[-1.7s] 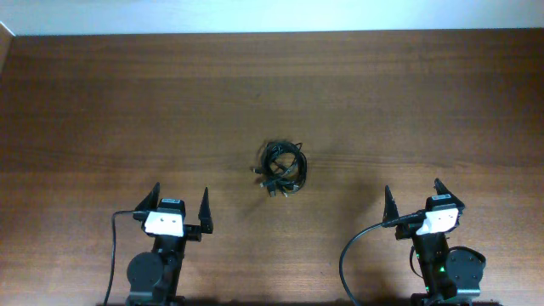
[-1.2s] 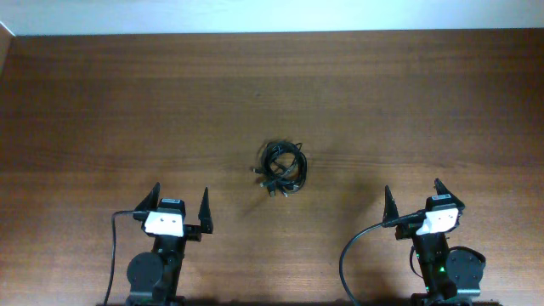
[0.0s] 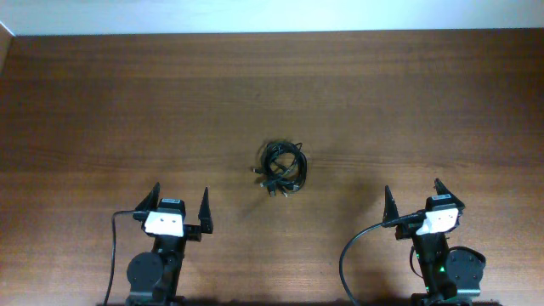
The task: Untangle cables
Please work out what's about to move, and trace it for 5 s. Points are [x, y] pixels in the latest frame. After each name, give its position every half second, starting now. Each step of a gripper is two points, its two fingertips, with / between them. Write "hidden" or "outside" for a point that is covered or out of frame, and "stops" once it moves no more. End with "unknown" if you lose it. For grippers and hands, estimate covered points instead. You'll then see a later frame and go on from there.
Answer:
tangled black cable bundle: [282, 168] [282, 168] [282, 168] [282, 168] [282, 168] [283, 168] [285, 170] [287, 172] [280, 163] [263, 165] [254, 171]
robot's left gripper: [160, 185]/[205, 190] [160, 185]/[205, 190] [146, 175]/[197, 180] [133, 121]/[191, 131] [226, 143]/[230, 143] [200, 153]/[235, 151] [201, 153]/[233, 151] [200, 151]/[235, 150] [203, 150]/[238, 148] [204, 149]/[239, 148] [208, 158]/[225, 156]
robot's right gripper: [389, 187]/[435, 181] [389, 187]/[435, 181] [391, 184]/[440, 172] [413, 152]/[469, 133] [361, 135]/[367, 136] [285, 164]/[313, 163] [316, 164]/[316, 164] [298, 161]/[323, 159] [280, 167]/[280, 167] [291, 168]/[303, 172] [272, 167]/[290, 171]

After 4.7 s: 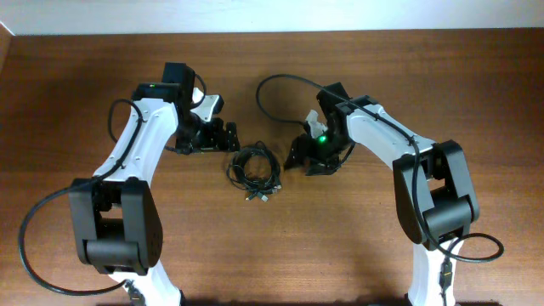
tangled black cable bundle: [254, 171] [256, 171] [266, 169] [276, 165] [277, 164] [276, 161] [272, 161] [270, 161] [269, 161] [271, 162] [281, 167]
robot's left gripper: [206, 149]/[237, 147] [211, 160]/[228, 158] [230, 174]/[242, 173] [247, 174]/[255, 176] [245, 180]/[255, 183] [249, 160]/[256, 162] [243, 161]/[246, 161] [243, 162]/[246, 162] [241, 163]/[244, 164] [242, 161]/[242, 161] [200, 107]/[200, 107]
robot's right gripper: [285, 168]/[303, 173] [273, 168]/[292, 169] [289, 163]/[307, 163] [295, 165]/[296, 165] [295, 165]/[296, 165] [295, 165]/[296, 165] [286, 162]/[292, 163] [286, 156]/[307, 161] [291, 148]/[311, 156] [278, 166]/[297, 166] [304, 177]/[304, 177]

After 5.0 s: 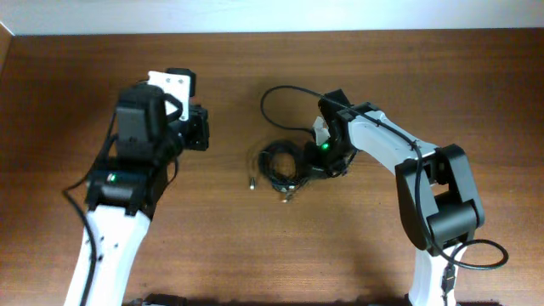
tangled black cable bundle: [281, 167] [286, 170] [286, 170] [286, 170] [280, 177] [278, 174] [277, 156] stops
robot's left gripper: [200, 107]/[200, 107] [212, 151]/[216, 151] [182, 155]/[188, 152] stops
robot's right gripper: [304, 177]/[304, 177] [302, 164]/[319, 169] [258, 171]/[278, 165] [276, 161]/[287, 162] [260, 179]/[270, 180] [249, 203]/[263, 198] [274, 154]/[274, 154] [297, 154]/[310, 152] [251, 140]/[274, 135] [256, 152]/[271, 150] [262, 158]/[264, 158]

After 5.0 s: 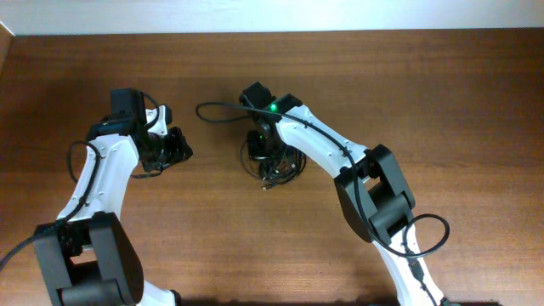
tangled black cable bundle: [276, 160] [277, 163] [276, 165] [266, 164] [258, 144] [258, 155] [258, 165] [255, 166] [255, 166] [251, 161] [240, 159]
robot's left gripper: [182, 156]/[190, 152] [187, 155]/[196, 150] [188, 154]/[197, 150] [198, 149]/[207, 144] [229, 136]/[238, 126] [229, 138]/[229, 138] [181, 160]/[181, 160] [175, 149]/[204, 139] [283, 147]/[299, 151] [293, 163]/[293, 163] [251, 132]/[252, 132]
robot's right gripper: [262, 158]/[264, 158] [261, 155]/[267, 156] [255, 164]/[271, 163] [258, 167]/[258, 167] [251, 143]/[251, 144] [254, 144]/[254, 144] [313, 153]/[322, 151] [313, 145]/[351, 144] [365, 122]/[400, 135] [365, 119]/[400, 132] [354, 118]/[385, 136]

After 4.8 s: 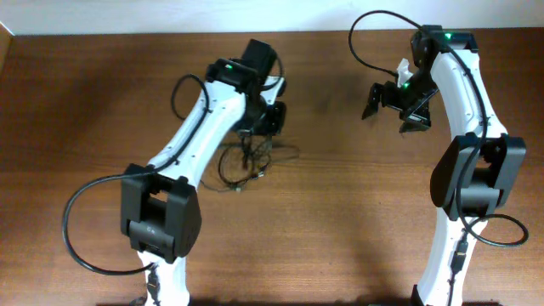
tangled black cable bundle: [247, 156] [230, 163] [224, 164] [221, 163] [221, 163] [221, 163] [221, 163] [225, 164] [236, 166] [247, 167] [252, 167]
robot's left gripper: [277, 131]/[277, 131] [243, 141]/[245, 141] [208, 143]/[225, 140] [169, 152]/[184, 150] [179, 147]/[179, 147] [165, 161]/[165, 161] [166, 163]/[166, 163] [166, 163]/[166, 163] [200, 130]/[200, 130] [236, 144]/[236, 144] [248, 153]/[251, 152]
robot's right gripper: [364, 118]/[399, 130] [322, 128]/[354, 142] [288, 137]/[321, 144] [276, 146]/[310, 149] [232, 158]/[264, 152] [177, 132]/[203, 125] [189, 144]/[210, 144] [187, 139]/[190, 139] [221, 142]/[221, 143] [256, 134]/[256, 134] [266, 141]/[266, 141]

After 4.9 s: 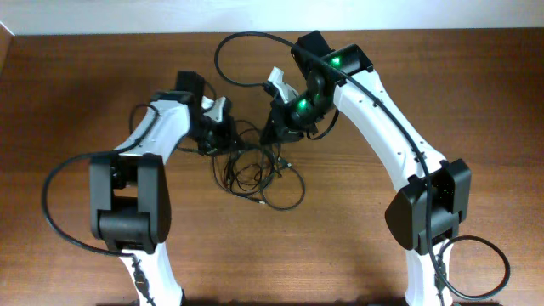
tangled black cable bundle: [253, 168] [247, 164] [258, 162] [268, 163] [268, 163] [245, 159] [245, 168] [246, 170] [246, 170] [251, 169] [258, 167]
robot's left gripper: [240, 147]/[244, 146] [234, 160]/[236, 160] [215, 151]/[227, 146] [222, 153]/[247, 148] [240, 171]/[263, 171] [178, 174]/[205, 171] [176, 175]/[204, 169] [201, 144]/[232, 135] [210, 149]/[229, 143] [210, 151]/[229, 144] [203, 150]/[232, 142]
robot's right gripper: [262, 142]/[262, 142] [310, 106]/[310, 106] [424, 110]/[424, 110] [451, 119]/[451, 119] [451, 119]/[451, 119] [466, 119]/[467, 119] [464, 124]/[494, 135] [395, 124]/[432, 133] [303, 196]/[321, 189] [302, 200]/[302, 200] [319, 186]/[325, 182]

